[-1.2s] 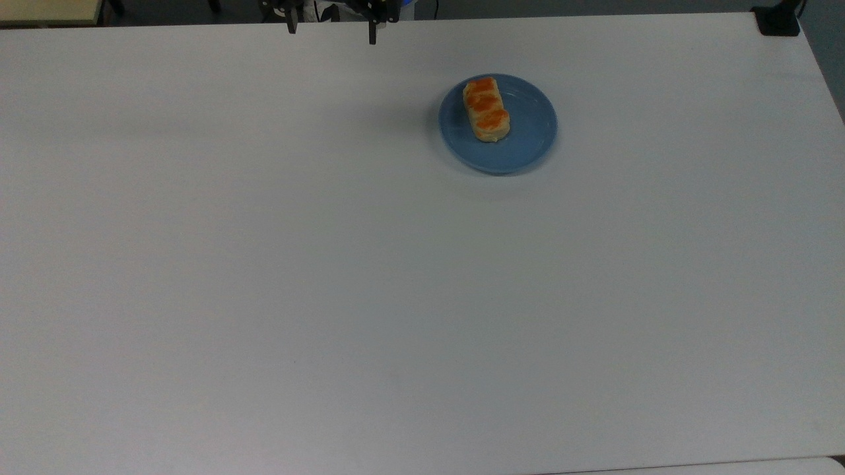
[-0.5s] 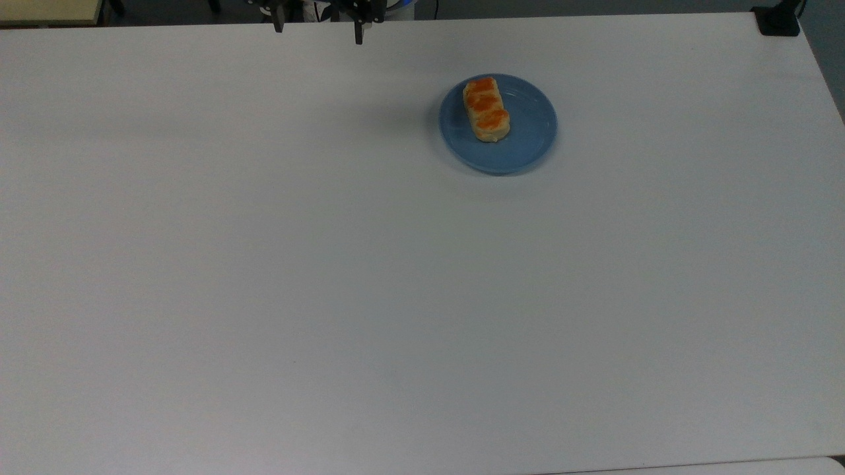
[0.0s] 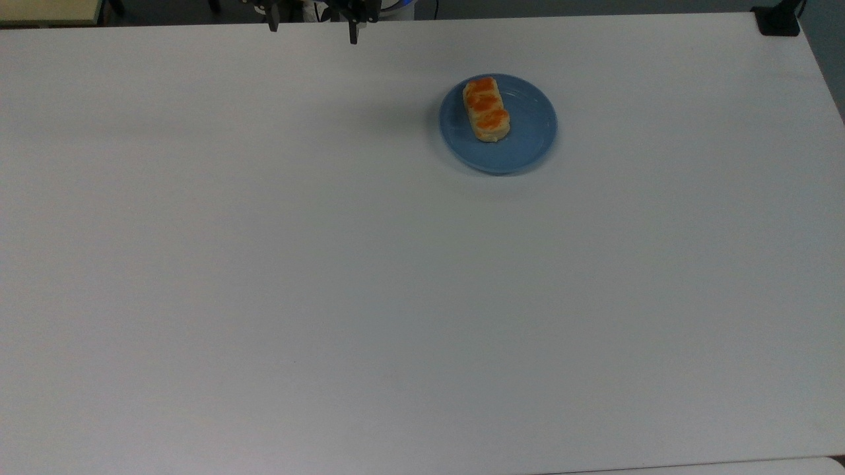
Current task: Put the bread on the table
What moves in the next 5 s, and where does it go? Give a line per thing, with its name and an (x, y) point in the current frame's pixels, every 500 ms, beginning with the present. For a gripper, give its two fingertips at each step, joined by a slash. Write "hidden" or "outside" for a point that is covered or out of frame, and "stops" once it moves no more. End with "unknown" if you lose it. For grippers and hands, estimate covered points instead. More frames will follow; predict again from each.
golden bread loaf: (486, 110) (486, 110) (486, 110) (486, 110) (486, 110) (488, 110) (497, 114) (449, 116) (391, 121) (367, 128) (363, 129)
gripper: (281, 26)/(352, 39) (291, 28)/(361, 39) (341, 40)/(410, 45) (442, 74)/(500, 73) (460, 90)/(511, 89) (473, 108)/(509, 106) (488, 114)/(511, 113) (446, 115)/(471, 113) (359, 112)/(385, 111) (340, 116)/(391, 114) (329, 49)/(394, 51)

